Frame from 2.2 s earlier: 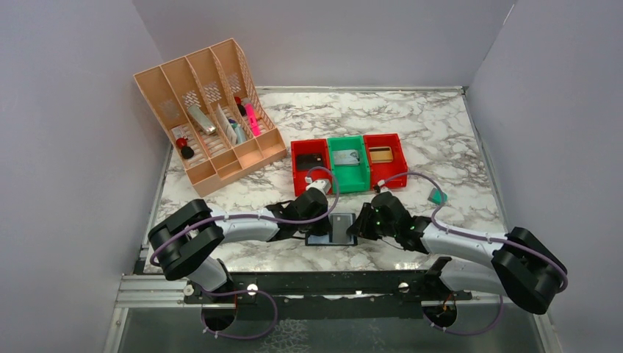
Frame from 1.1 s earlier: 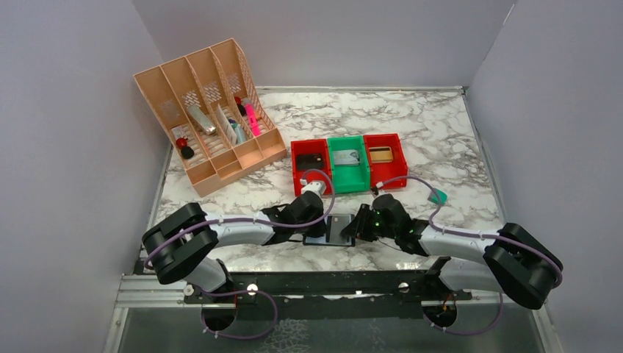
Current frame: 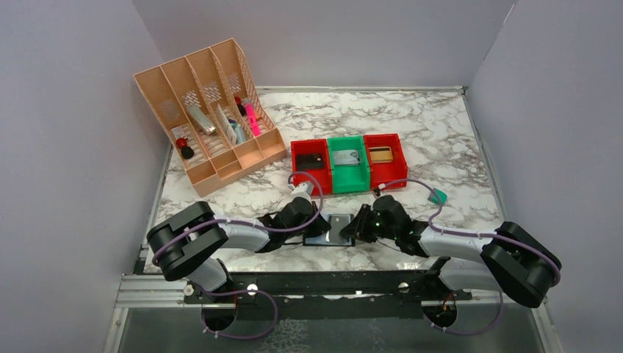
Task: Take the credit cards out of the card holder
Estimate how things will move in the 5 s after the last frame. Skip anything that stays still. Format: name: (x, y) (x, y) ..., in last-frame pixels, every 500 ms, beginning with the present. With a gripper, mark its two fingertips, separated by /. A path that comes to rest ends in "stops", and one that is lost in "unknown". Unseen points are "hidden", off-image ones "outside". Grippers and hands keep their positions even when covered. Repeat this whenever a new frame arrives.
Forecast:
black credit card: (338, 229) (336, 230) (335, 231) (332, 232) (327, 231) (322, 229) (315, 224) (311, 216) (312, 214) (317, 213) (319, 212)
robot's left gripper: (330, 226)/(330, 226) (320, 228)/(320, 228) (319, 228)/(319, 228) (319, 229)/(321, 229) (320, 232)/(324, 232) (324, 233)/(324, 233) (314, 222)/(314, 222) (309, 217)/(309, 217) (313, 216)/(313, 216) stops
robot's right gripper: (342, 232)/(345, 233) (342, 231)/(345, 232) (339, 225)/(343, 225) (331, 235)/(335, 236) (331, 235)/(335, 236) (330, 234)/(334, 236) (332, 232)/(338, 233) (335, 222)/(349, 222) (332, 217)/(342, 218) (324, 217)/(329, 218) (321, 214)/(323, 214)

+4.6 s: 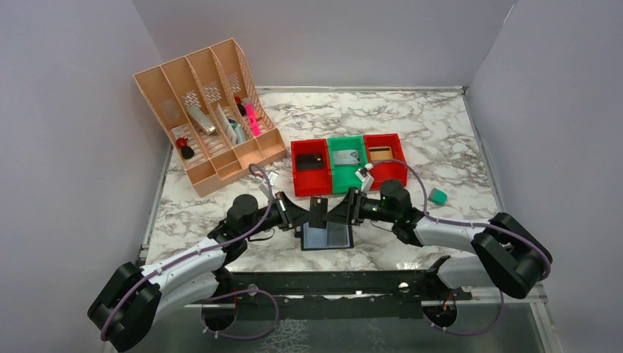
black credit card: (318, 213) (319, 212) (320, 212) (321, 212) (321, 214) (325, 208) (327, 183) (321, 162) hidden hidden hidden
robot's left gripper: (316, 214)/(316, 214) (316, 218)/(316, 218) (316, 217)/(316, 217) (318, 215)/(318, 215) (319, 217)/(319, 217) (312, 216)/(322, 215) (275, 202)/(299, 198) (245, 194)/(273, 191) (239, 194)/(268, 191) stops
robot's right gripper: (323, 217)/(328, 218) (321, 213)/(323, 214) (324, 216)/(326, 217) (326, 219)/(326, 219) (325, 215)/(325, 216) (328, 212)/(328, 212) (335, 183)/(335, 183) (324, 164)/(324, 164) (312, 164)/(312, 164) (312, 155)/(312, 155) (311, 154)/(311, 154)

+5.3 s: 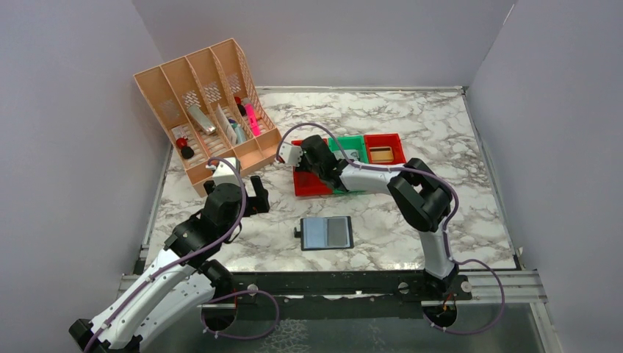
robot's left gripper: (236, 193)/(266, 191) (236, 193)/(266, 191) (237, 193)/(266, 191) (251, 196)/(279, 197) (279, 206)/(302, 210) (292, 221)/(309, 224) (297, 226)/(306, 227) (303, 230)/(305, 230) (305, 231)/(305, 231) (301, 227)/(311, 229) (304, 232)/(306, 233)
robot's right gripper: (309, 155)/(309, 155) (309, 164)/(310, 159) (315, 161)/(320, 153) (346, 183)/(360, 180) (344, 223)/(356, 223) (340, 231)/(348, 232) (337, 231)/(345, 233) (336, 231)/(342, 232) stops

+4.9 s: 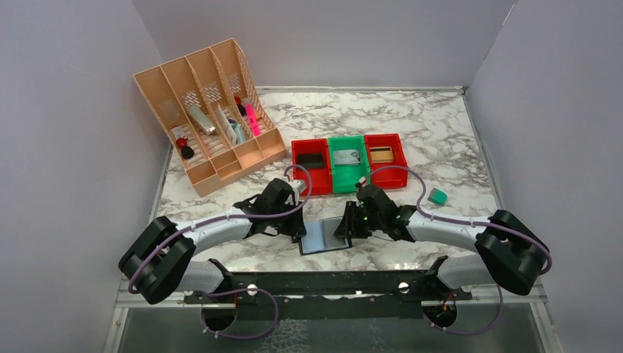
robot's right gripper: (335, 234)/(342, 235) (331, 234)/(337, 235) (327, 229)/(333, 230) (321, 233)/(326, 235) (314, 239)/(322, 240) (313, 236)/(322, 236) (323, 226)/(332, 227) (317, 234)/(325, 236) (317, 235)/(324, 237) (318, 235)/(324, 237) (324, 238)/(328, 239)

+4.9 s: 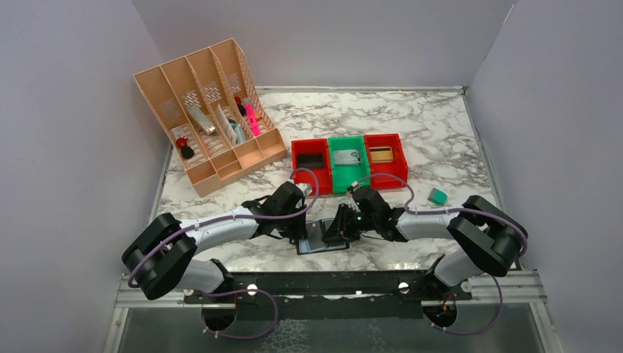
robot's left gripper: (307, 236)/(307, 236) (306, 236)/(306, 236) (304, 236)/(304, 236) (303, 227)/(308, 228) (309, 233)/(314, 234) (311, 234)/(311, 234) (310, 234)/(311, 234) (309, 234)/(309, 234) (317, 231)/(322, 231) (316, 239)/(316, 239) (316, 239)/(316, 239)

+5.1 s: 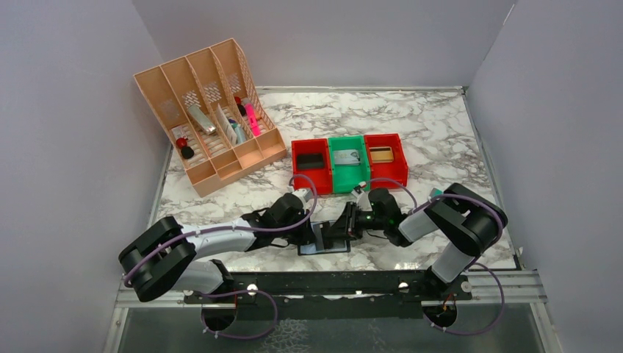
black credit card: (323, 235) (324, 235) (329, 223) (333, 210) hidden hidden hidden hidden hidden hidden hidden
robot's left gripper: (316, 239)/(316, 239) (315, 239)/(315, 239) (307, 236)/(310, 237) (281, 210)/(306, 212) (236, 202)/(266, 198) (223, 193)/(251, 186) (224, 192)/(253, 185) (223, 191)/(252, 185) (216, 188)/(245, 180) stops
robot's right gripper: (325, 234)/(327, 235) (327, 235)/(327, 235) (336, 231)/(336, 231) (338, 214)/(338, 214) (334, 190)/(334, 190) (326, 163)/(326, 163) (315, 172)/(315, 172) (311, 156)/(312, 156) (309, 154)/(309, 154) (306, 157)/(306, 154) (307, 163)/(308, 160)

